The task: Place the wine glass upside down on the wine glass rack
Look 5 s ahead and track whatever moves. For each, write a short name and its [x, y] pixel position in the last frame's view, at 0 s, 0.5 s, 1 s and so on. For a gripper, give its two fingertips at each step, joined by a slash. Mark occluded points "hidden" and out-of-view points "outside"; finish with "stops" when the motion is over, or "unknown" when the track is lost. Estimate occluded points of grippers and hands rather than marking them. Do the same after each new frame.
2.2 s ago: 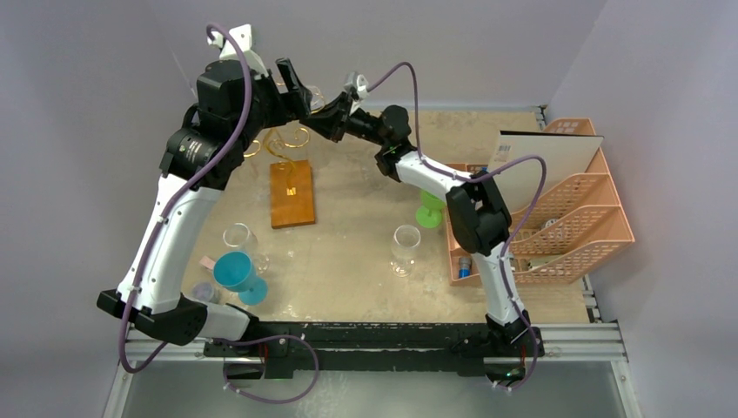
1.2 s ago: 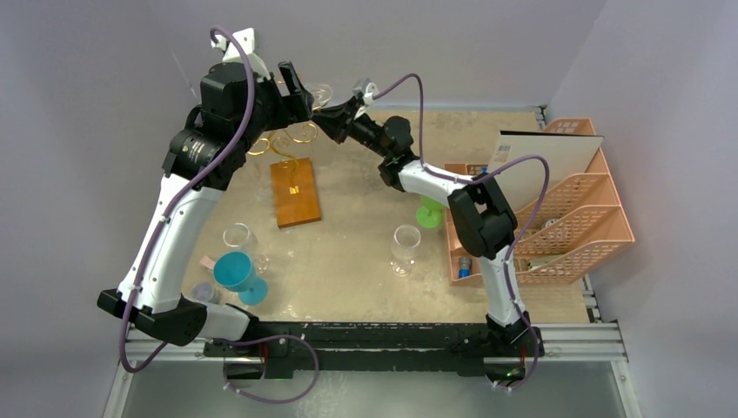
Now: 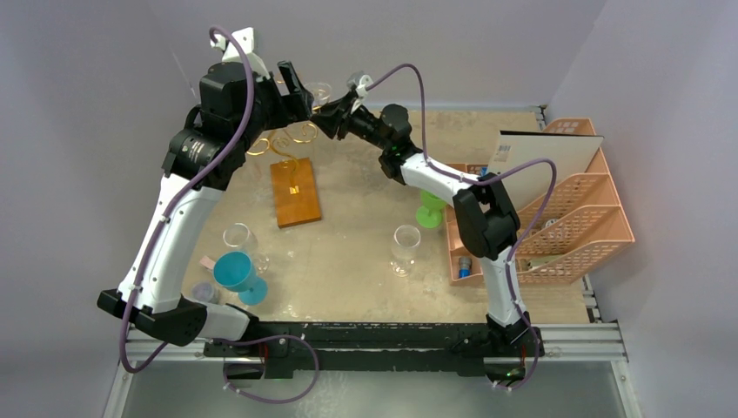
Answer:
clear wine glass: [405, 248] [405, 248] [405, 248] [405, 248] [405, 248] [405, 248] [408, 249] [403, 242] [382, 221] [371, 201] [370, 188]
robot's left gripper: [276, 102]/[311, 96] [267, 96]/[308, 93] [279, 114]/[319, 123] [308, 161]/[336, 170] [368, 209]/[390, 216] [393, 225]/[402, 227] [396, 236]/[405, 238] [391, 235]/[393, 235] [369, 218]/[371, 218] [343, 195]/[344, 195] [347, 181]/[349, 181]
robot's right gripper: [308, 116]/[313, 109] [313, 132]/[325, 117] [352, 136]/[369, 122] [428, 193]/[452, 189] [438, 227]/[461, 226] [441, 228]/[463, 229] [442, 231]/[465, 233] [440, 228]/[466, 231] [421, 214]/[444, 225] [398, 183]/[412, 204] [386, 176]/[393, 194]

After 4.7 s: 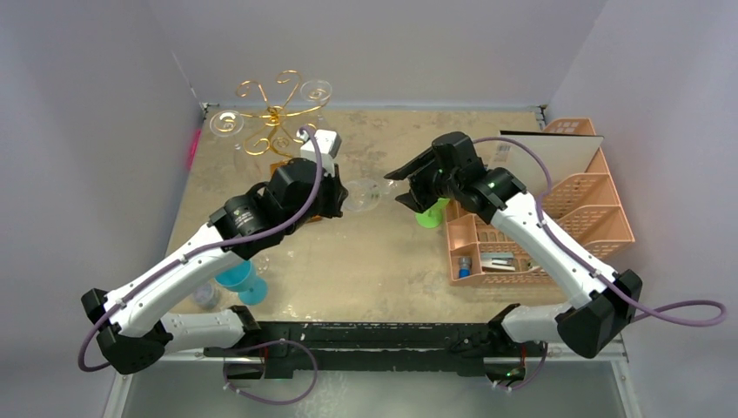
clear wine glass: [369, 193] [370, 184] [372, 184] [375, 185] [384, 184] [389, 174] [388, 165] [353, 158] [333, 150] [325, 148] [323, 149]
robot's left gripper: [345, 191]/[347, 191] [347, 180]/[349, 180] [349, 184]/[351, 185] [343, 183]/[358, 186] [327, 175]/[352, 181] [303, 152]/[333, 163] [291, 111]/[326, 124] [246, 83]/[288, 90] [230, 68]/[278, 75] [254, 55]/[301, 65] [259, 55]/[306, 66]
robot's right gripper: [388, 177]/[398, 196] [381, 176]/[386, 190] [381, 175]/[381, 176] [380, 174]/[380, 174] [398, 163]/[398, 163] [405, 163]/[406, 163] [384, 143]/[384, 142] [344, 137]/[344, 136] [319, 129]/[319, 128] [310, 133]/[310, 133] [306, 134]/[306, 133]

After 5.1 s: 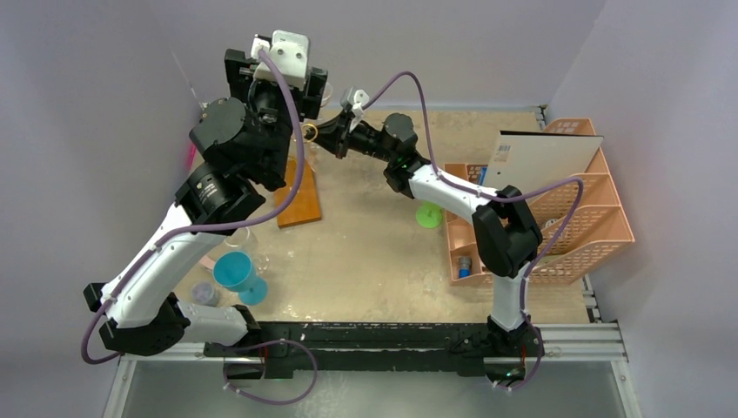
robot's left gripper: [260, 54]/[307, 66] [264, 57]/[310, 70] [265, 59]/[311, 72] [266, 60]/[312, 72] [270, 65]/[315, 77] [271, 66]/[316, 78] [273, 70]/[318, 82] [287, 75]/[335, 93] [346, 110]/[385, 135] [372, 137]/[405, 157] [401, 155]/[430, 166]
robot's right gripper: [305, 133]/[305, 133] [305, 135]/[305, 135] [302, 144]/[302, 144] [300, 153]/[300, 153] [308, 146]/[308, 146] [309, 144]/[310, 143] [305, 151]/[313, 138] [330, 165]/[343, 147] [401, 148]/[427, 142] [457, 146]/[485, 147] [499, 134]/[526, 140]

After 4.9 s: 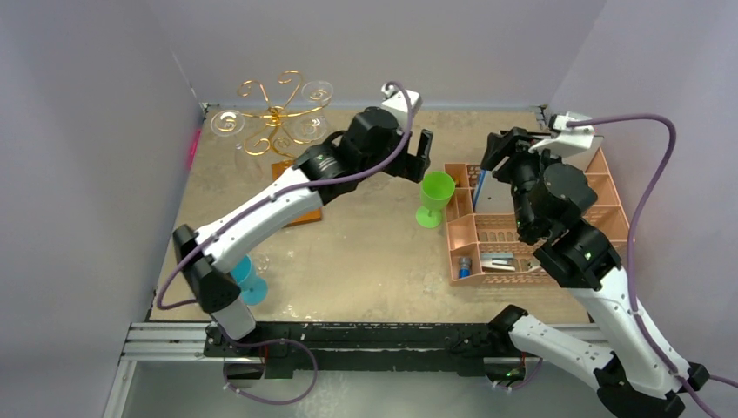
green plastic wine glass: [435, 199] [435, 199] [435, 199] [428, 207] [420, 200] [414, 182] [410, 167] [405, 153] [404, 145] [408, 145] [411, 145]
robot's left gripper: [394, 148]/[428, 162] [407, 159]/[423, 162] [415, 184]/[429, 187] [417, 191]/[418, 191] [409, 187]/[410, 187] [399, 161]/[401, 161] [384, 143]/[385, 143] [374, 136]/[375, 136] [376, 138]/[377, 139] [379, 138]/[381, 139] [374, 138]/[383, 143]
robot's right gripper: [492, 132]/[519, 138] [505, 137]/[532, 143] [503, 139]/[531, 145] [492, 143]/[520, 147] [485, 142]/[515, 146] [464, 145]/[500, 147] [444, 146]/[466, 158] [432, 147]/[443, 168] [426, 136]/[426, 155] [423, 132]/[422, 137] [424, 129]/[424, 130]

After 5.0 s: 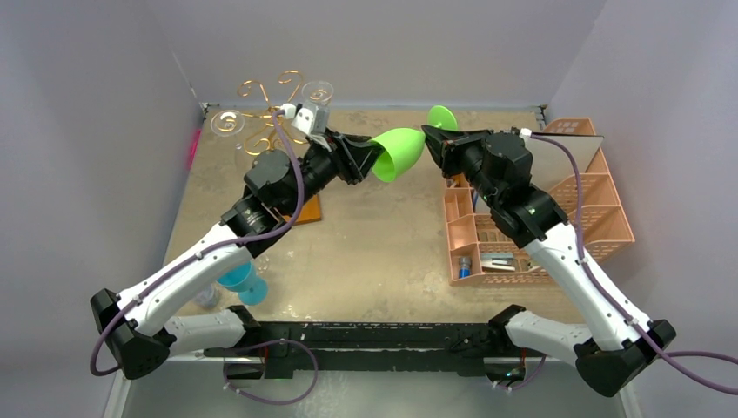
green plastic wine glass: [412, 146] [408, 163] [403, 181] [348, 201] [303, 185] [293, 170] [289, 168] [286, 167] [285, 166] [283, 164] [281, 160]
robot's left gripper: [373, 138]/[384, 143] [327, 131]/[349, 141] [308, 94]/[338, 103] [238, 57]/[280, 59] [183, 42]/[233, 42] [187, 41]/[236, 42] [181, 40]/[232, 41] [177, 44]/[227, 44] [176, 46]/[226, 47] [189, 45]/[238, 47] [196, 42]/[244, 45]
robot's right gripper: [425, 129]/[425, 130] [440, 128]/[440, 128] [410, 152]/[410, 151] [332, 184]/[333, 184] [283, 165]/[283, 164] [279, 151]/[279, 151] [276, 148]/[276, 148] [270, 148]/[270, 147] [269, 148]/[269, 147] [270, 145]/[270, 144] [267, 139]/[268, 139]

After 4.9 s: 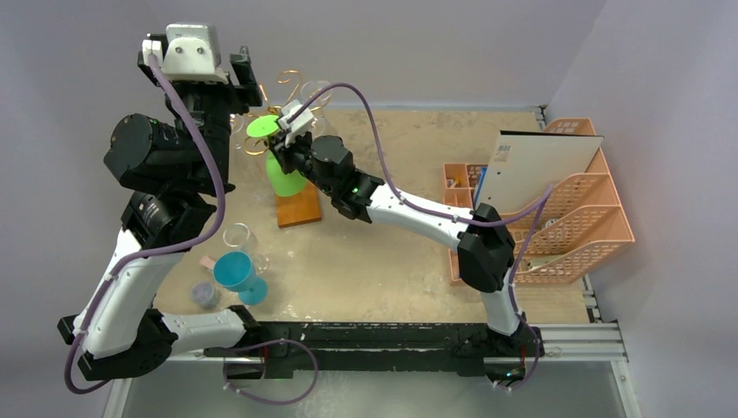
green plastic wine glass: [281, 159] [281, 163] [277, 165] [274, 167] [271, 168] [268, 169] [268, 170] [271, 168] stops
robot's left gripper: [195, 42]/[244, 45] [196, 42]/[245, 45] [196, 42]/[245, 45] [196, 42]/[245, 45] [196, 44]/[245, 46] [196, 45]/[244, 47] [198, 45]/[246, 48] [200, 47]/[248, 49] [202, 47]/[250, 50] [199, 51]/[246, 53] [181, 76]/[229, 78]
robot's right gripper: [267, 139]/[268, 139] [267, 146]/[268, 146] [262, 149]/[262, 148] [258, 152]/[259, 152] [255, 155]/[256, 154] [249, 156]/[249, 156] [250, 160]/[250, 160] [261, 152]/[261, 152] [258, 164]/[268, 153] [272, 181]/[287, 163] [271, 223]/[284, 205]

